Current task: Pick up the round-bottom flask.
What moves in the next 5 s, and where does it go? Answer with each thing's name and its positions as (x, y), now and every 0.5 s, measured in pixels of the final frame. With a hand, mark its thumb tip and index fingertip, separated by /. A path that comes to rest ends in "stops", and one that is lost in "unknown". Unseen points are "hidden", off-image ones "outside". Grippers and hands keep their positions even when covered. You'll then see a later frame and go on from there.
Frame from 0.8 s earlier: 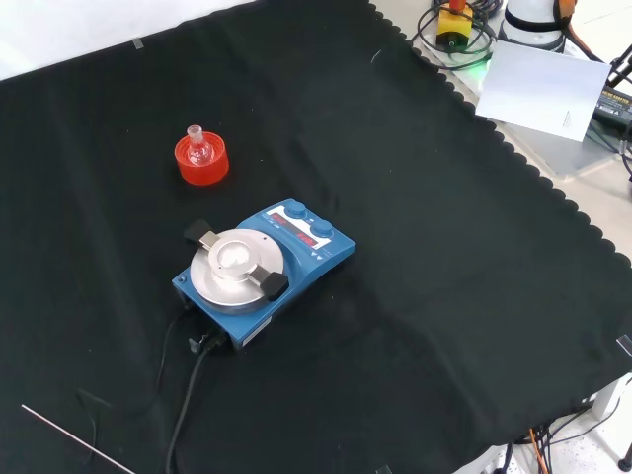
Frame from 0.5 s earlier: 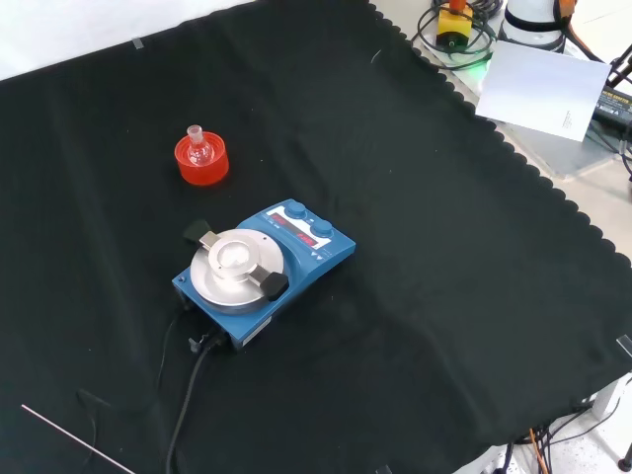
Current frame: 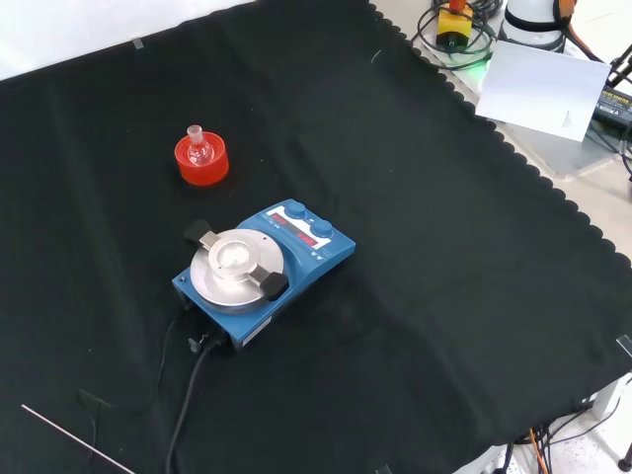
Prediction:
white five-fingered robot hand: outside outside outside (261, 45)/(215, 35) (230, 66)/(184, 57) (208, 89)/(164, 79) (196, 109)/(150, 98) (200, 120)/(153, 108) (204, 124)/(157, 113) (203, 126)/(158, 116) (203, 130)/(161, 122)

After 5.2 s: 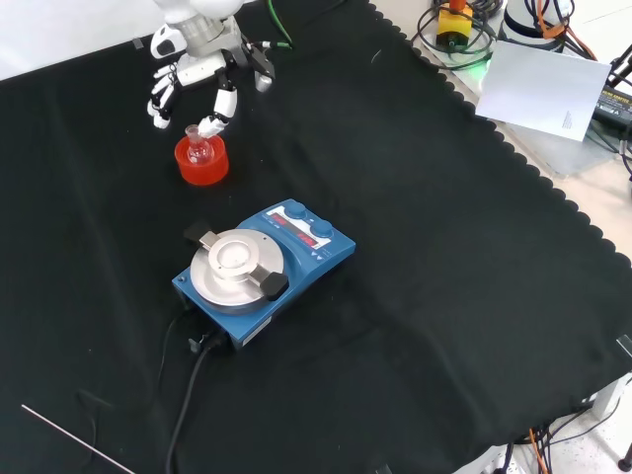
white five-fingered robot hand: (202, 131)/(163, 125) (205, 138)/(168, 133) (205, 140)/(173, 136) (203, 138)/(179, 133) (202, 135)/(185, 130) (201, 135)/(185, 130) (202, 140)/(178, 133) (203, 145)/(170, 136) (203, 146)/(174, 136) (202, 146)/(179, 136) (201, 146)/(183, 136)

